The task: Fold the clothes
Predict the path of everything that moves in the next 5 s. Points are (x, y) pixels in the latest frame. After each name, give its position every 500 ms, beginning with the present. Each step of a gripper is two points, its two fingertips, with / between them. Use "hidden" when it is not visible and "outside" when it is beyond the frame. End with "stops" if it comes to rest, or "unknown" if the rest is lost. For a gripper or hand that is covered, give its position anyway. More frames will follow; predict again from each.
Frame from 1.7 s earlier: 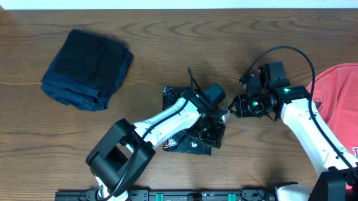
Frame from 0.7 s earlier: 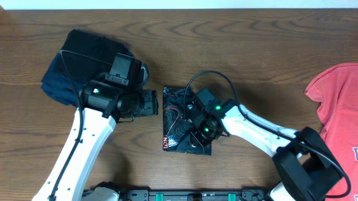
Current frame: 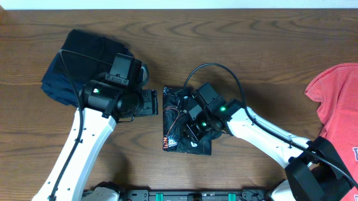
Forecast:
robot's right gripper: (181, 135)/(187, 130) (200, 141)/(200, 141) (206, 141)/(209, 139) (209, 138)/(222, 132) (196, 114)/(209, 110) (184, 106)/(196, 99) (197, 100)/(197, 100) (211, 94)/(217, 93) (216, 91)/(216, 91) (209, 94)/(218, 92) (213, 94)/(213, 94)

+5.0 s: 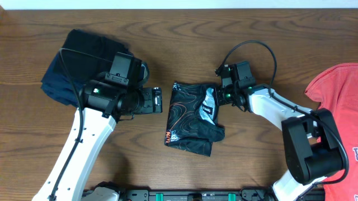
black patterned jersey: (193, 118) (193, 118) (193, 118) (193, 120) (193, 121) (195, 124) stops
robot's left gripper: (135, 103)/(161, 102) (135, 103)/(162, 102) (134, 106)/(161, 105) (134, 108)/(160, 107) (133, 109)/(160, 108) (133, 108)/(160, 107) (133, 107)/(161, 107) (133, 107)/(161, 108) (158, 120)/(172, 121) (175, 143)/(179, 143) (163, 135)/(170, 134)
robot's right gripper: (213, 94)/(213, 94) (225, 92)/(232, 92) (211, 124)/(218, 123) (205, 137)/(205, 137) (213, 146)/(213, 146) (211, 150)/(211, 150) (209, 150)/(215, 147) (196, 151)/(201, 147) (211, 100)/(213, 100) (216, 102)/(218, 102) (218, 111)/(221, 111)

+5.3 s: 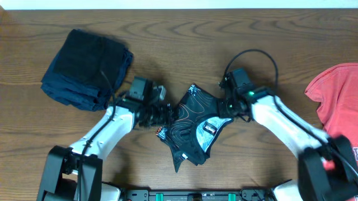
black patterned jersey: (194, 126) (194, 126) (201, 123) (211, 121) (214, 121) (214, 121) (215, 120) (215, 120) (213, 116) (192, 94) (138, 33)
robot's left gripper: (162, 119)/(177, 118) (152, 114)/(170, 114) (147, 117)/(166, 118) (147, 116)/(168, 116) (155, 126)/(176, 122) (177, 123)/(197, 120) (194, 125)/(210, 122) (197, 121)/(204, 120) (201, 121)/(202, 121) (190, 87)/(191, 87) (125, 20)/(126, 20)
robot's right gripper: (218, 110)/(224, 109) (206, 93)/(210, 92) (206, 99)/(207, 99) (235, 106)/(242, 108) (232, 102)/(235, 103) (229, 118)/(231, 119) (228, 116)/(229, 117) (227, 116)/(229, 116) (229, 120)/(230, 120) (234, 108)/(238, 109) (237, 112)/(240, 112)

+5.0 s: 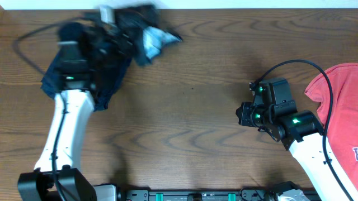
black patterned jersey: (143, 34) (96, 31) (88, 48) stops
robot's left gripper: (130, 23)/(132, 23) (85, 37)/(86, 36) (67, 67)/(73, 60) (41, 58)/(55, 46) (124, 75)/(140, 76) (111, 102)/(143, 114) (101, 108)/(135, 119) stops
robot's right gripper: (237, 112)/(240, 112) (237, 116)/(239, 117) (237, 116)/(239, 117) (236, 116)/(239, 117) (233, 109)/(240, 110) (234, 88)/(256, 80) (233, 96)/(262, 84) (237, 93)/(268, 81) (265, 104)/(305, 90) (255, 125)/(288, 115) (247, 121)/(276, 113)

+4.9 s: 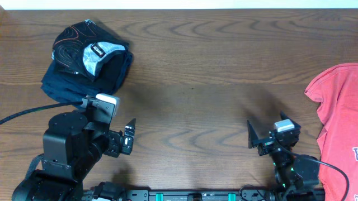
robot's left gripper: (101, 108)/(135, 119) (101, 108)/(135, 119) (101, 108)/(135, 119) (101, 108)/(135, 119) (101, 108)/(135, 119) (83, 108)/(121, 114) (93, 110)/(127, 114) (106, 110)/(136, 116) stops

